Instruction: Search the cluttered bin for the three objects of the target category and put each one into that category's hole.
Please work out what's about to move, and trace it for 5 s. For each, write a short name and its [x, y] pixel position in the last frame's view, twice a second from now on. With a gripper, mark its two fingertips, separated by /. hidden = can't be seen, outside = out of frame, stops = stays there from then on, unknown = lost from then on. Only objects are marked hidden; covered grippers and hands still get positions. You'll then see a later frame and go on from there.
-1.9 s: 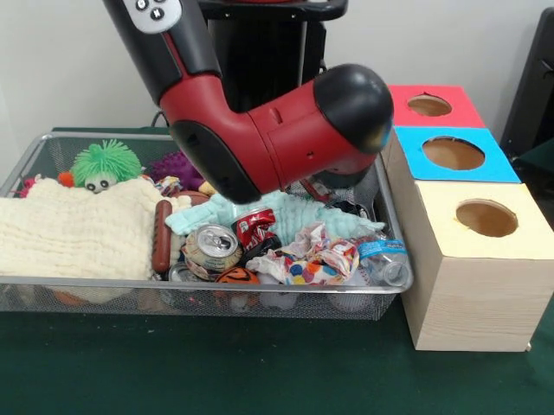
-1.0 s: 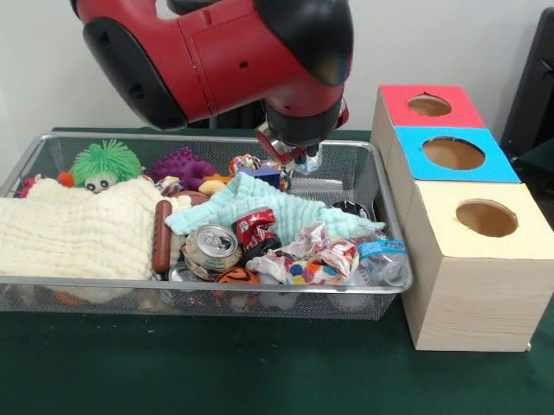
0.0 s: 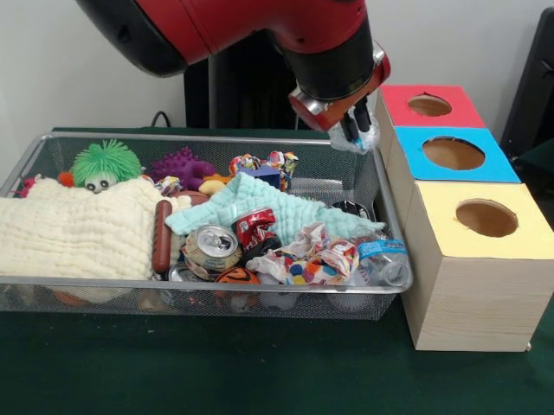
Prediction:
crushed clear plastic bottle: [354, 135] [392, 119] [437, 113] [466, 114] [483, 121] [491, 126] [493, 129] [495, 136] [483, 141] [480, 137] [476, 134]
gripper: [357, 138]/[357, 138] [398, 121]/[398, 121] [444, 114]/[444, 114] [475, 112]/[475, 112] [491, 120]/[491, 120] [501, 126]/[501, 126] [502, 127]/[502, 127] [504, 134]/[504, 134] [492, 142]/[492, 142] stops

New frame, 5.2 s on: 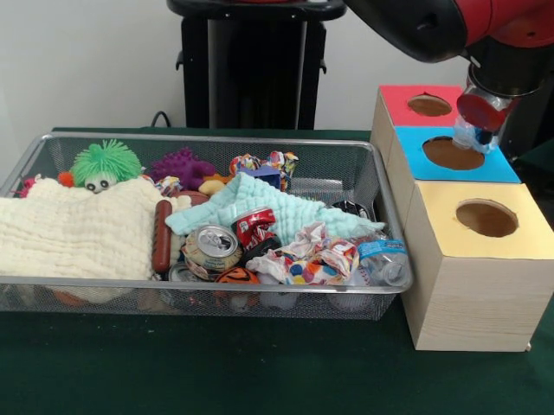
crushed clear plastic bottle: [475, 133] [468, 135] [458, 138] [450, 140] [448, 142] [445, 147] [445, 149] hidden hidden hidden hidden
gripper: [486, 142]/[486, 142] [481, 143]/[481, 143] [470, 148]/[470, 148] [463, 152]/[463, 152] [461, 154]/[461, 154] [457, 165]/[457, 165] [457, 163]/[453, 168] [464, 154]/[449, 173] [464, 154]/[449, 172] [463, 138]/[447, 157] [450, 120]/[433, 139]

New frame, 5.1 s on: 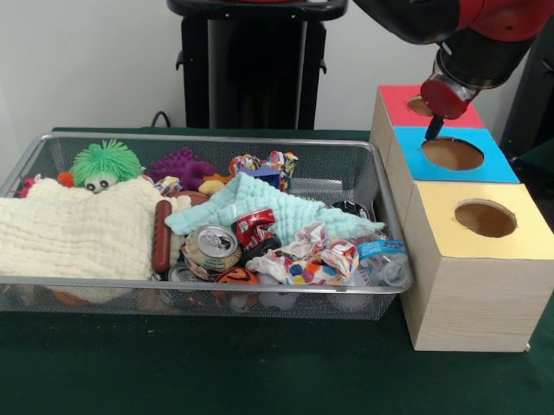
gripper: [450, 119]/[433, 138] [448, 128]/[431, 147] [445, 142]/[427, 160] [435, 157]/[417, 174] [414, 165]/[393, 182] [383, 180]/[362, 198] [358, 189]/[343, 210] [361, 200]/[349, 223] [375, 216]/[364, 239] [379, 222]/[368, 245] [379, 222]/[368, 245]

